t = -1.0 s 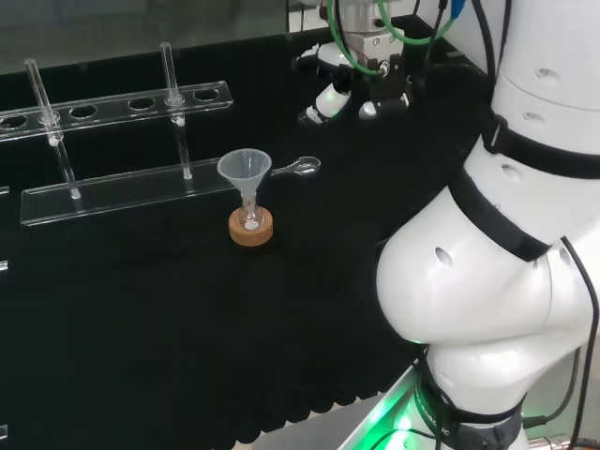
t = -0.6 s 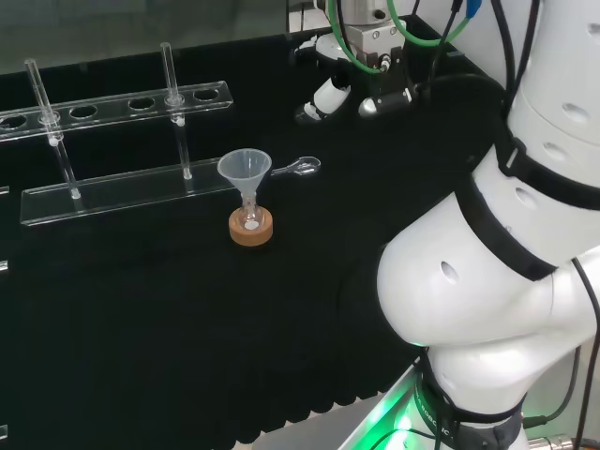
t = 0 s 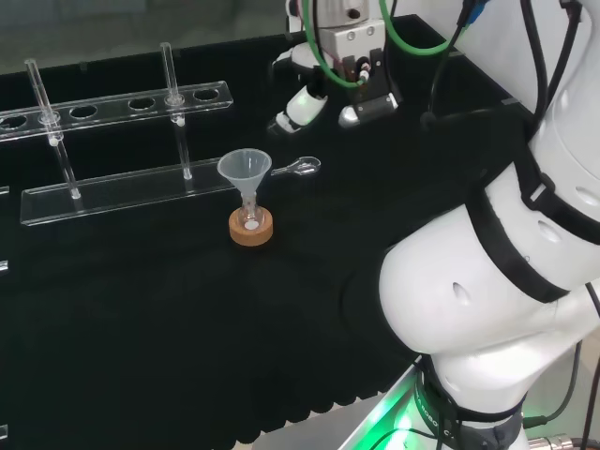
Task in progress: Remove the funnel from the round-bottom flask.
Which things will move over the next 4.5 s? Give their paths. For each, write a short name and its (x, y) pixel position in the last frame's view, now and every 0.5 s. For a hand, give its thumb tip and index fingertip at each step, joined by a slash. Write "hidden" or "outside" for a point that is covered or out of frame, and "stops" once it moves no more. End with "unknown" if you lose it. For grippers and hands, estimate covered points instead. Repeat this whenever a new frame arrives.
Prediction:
white and black robot hand: (273, 130)/(272, 74) (235, 146)/(236, 88) (225, 160)/(230, 102) (217, 174)/(217, 116) (212, 184)/(209, 126) (222, 187)/(220, 134) (226, 189)/(221, 140) (227, 193)/(223, 145) (230, 196)/(229, 150) (232, 193)/(231, 147)

